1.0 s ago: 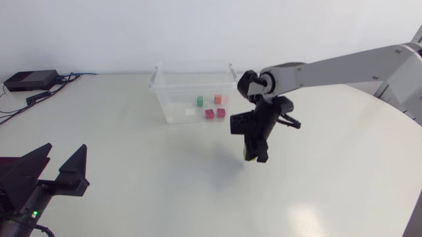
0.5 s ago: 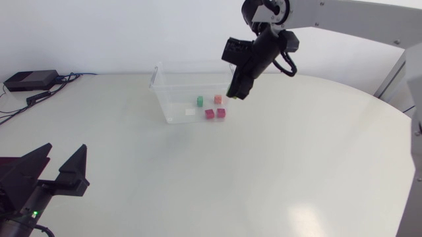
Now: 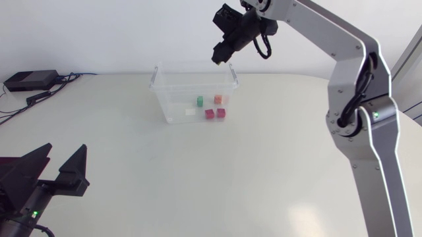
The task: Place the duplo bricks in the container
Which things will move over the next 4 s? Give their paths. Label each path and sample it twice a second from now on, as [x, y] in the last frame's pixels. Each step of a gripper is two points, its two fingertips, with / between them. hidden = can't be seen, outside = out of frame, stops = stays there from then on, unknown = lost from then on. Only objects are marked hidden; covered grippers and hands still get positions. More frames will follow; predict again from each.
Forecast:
clear plastic container: [194, 92] [200, 99] stops
lime green duplo brick: hidden [204, 124] [195, 118] [186, 113] stops
lime green duplo brick: [219, 61] [215, 118] stops
teal green duplo brick: [200, 101] [208, 115] [200, 117] [193, 120] stops
orange duplo brick: [218, 99] [229, 113] [223, 108] [216, 103] stops
red duplo brick: [210, 114] [182, 128] [181, 131] stops
robot's right gripper: [213, 64]/[218, 59] [204, 93]/[218, 80] [218, 71]/[236, 62] [228, 86]/[250, 77] [253, 111]/[278, 99] [307, 101]/[340, 94] [336, 114]/[373, 113] [338, 137]/[377, 135] [335, 143]/[375, 141]

